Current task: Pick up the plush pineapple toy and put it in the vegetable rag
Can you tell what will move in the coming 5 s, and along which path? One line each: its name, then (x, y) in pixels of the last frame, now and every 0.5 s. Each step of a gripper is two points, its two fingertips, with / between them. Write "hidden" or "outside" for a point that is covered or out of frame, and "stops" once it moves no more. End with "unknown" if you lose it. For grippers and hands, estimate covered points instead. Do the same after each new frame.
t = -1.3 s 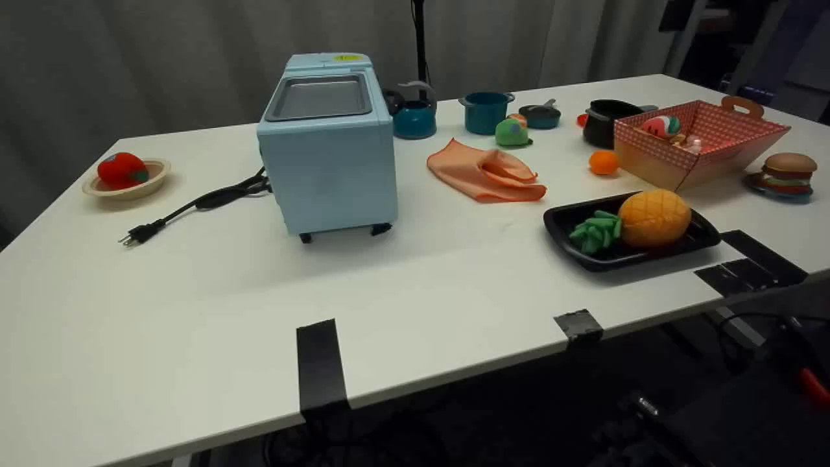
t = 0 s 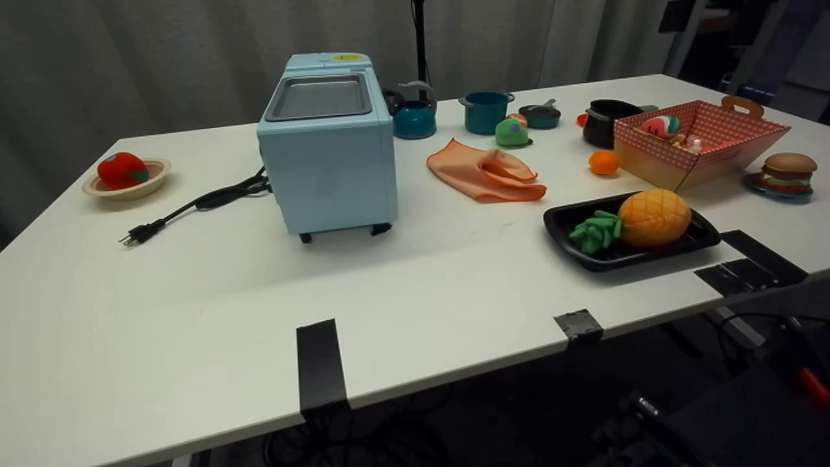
plush pineapple toy: (638, 222) (638, 222) (638, 222) (638, 222) (638, 222) (638, 224) (638, 226) (639, 228) (639, 211) (647, 123) hidden
black robot gripper: outside outside outside (646, 110)/(707, 107) (633, 167)/(689, 162) (624, 193)/(679, 188) (614, 220)/(669, 213) (622, 230)/(656, 223) (626, 209)/(649, 204) (631, 122)/(653, 118) outside

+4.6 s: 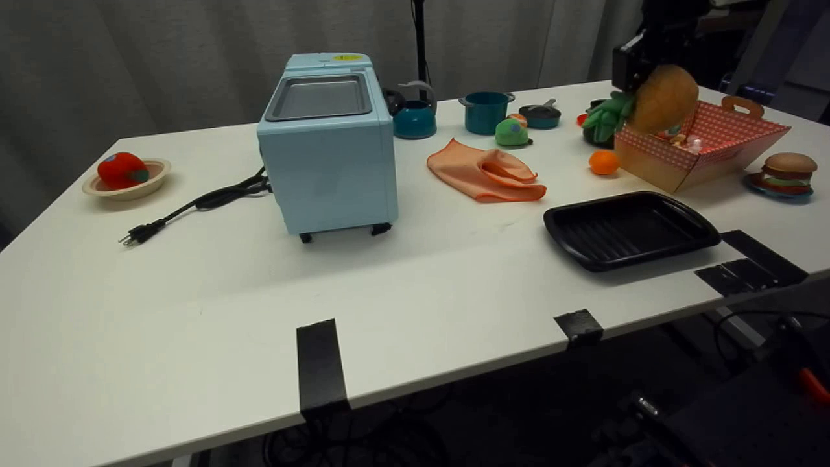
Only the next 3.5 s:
plush pineapple toy: (648, 104) hidden hidden hidden (695, 125) (689, 127) (681, 131) (677, 132)

